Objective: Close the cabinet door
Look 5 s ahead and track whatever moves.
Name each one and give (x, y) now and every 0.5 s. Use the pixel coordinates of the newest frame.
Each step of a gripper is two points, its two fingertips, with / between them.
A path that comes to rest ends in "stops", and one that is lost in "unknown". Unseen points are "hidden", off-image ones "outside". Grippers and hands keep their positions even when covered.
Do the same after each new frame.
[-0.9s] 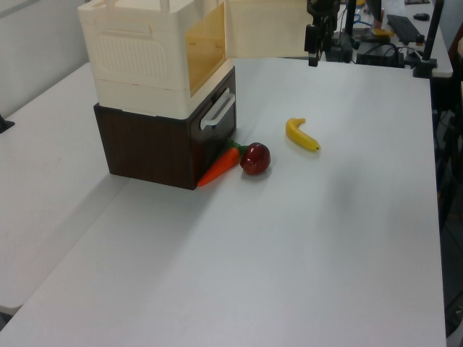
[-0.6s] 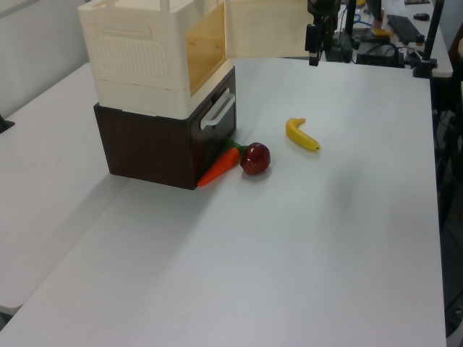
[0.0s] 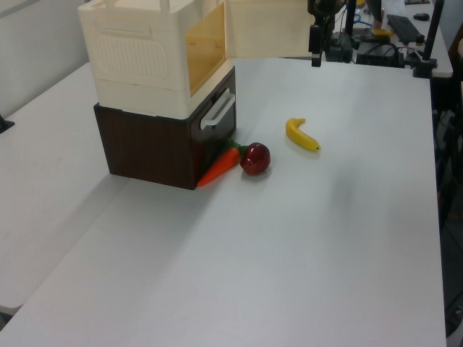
cream cabinet door with orange handle: (275, 28) (275, 28) (275, 28) (275, 28) (275, 28) (275, 28) (275, 28) (275, 29) (265, 39) (233, 47) (209, 46)
gripper: (326, 52)/(317, 66) (325, 56)/(319, 68) (322, 65)/(321, 65) (320, 59)/(320, 59) (310, 15)/(310, 15) outside outside (297, 14)/(297, 14) (280, 37)/(279, 37) (253, 45)/(252, 45) (217, 42)/(217, 42)

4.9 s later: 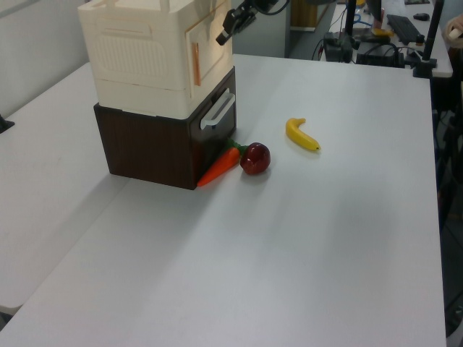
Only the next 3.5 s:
gripper: (224, 45)/(223, 45) (212, 34)/(212, 34) (210, 32)/(210, 32) (220, 50)/(219, 50) (278, 71)/(278, 71) (319, 70)/(319, 70) (325, 62)/(324, 67) (328, 51)/(322, 67)

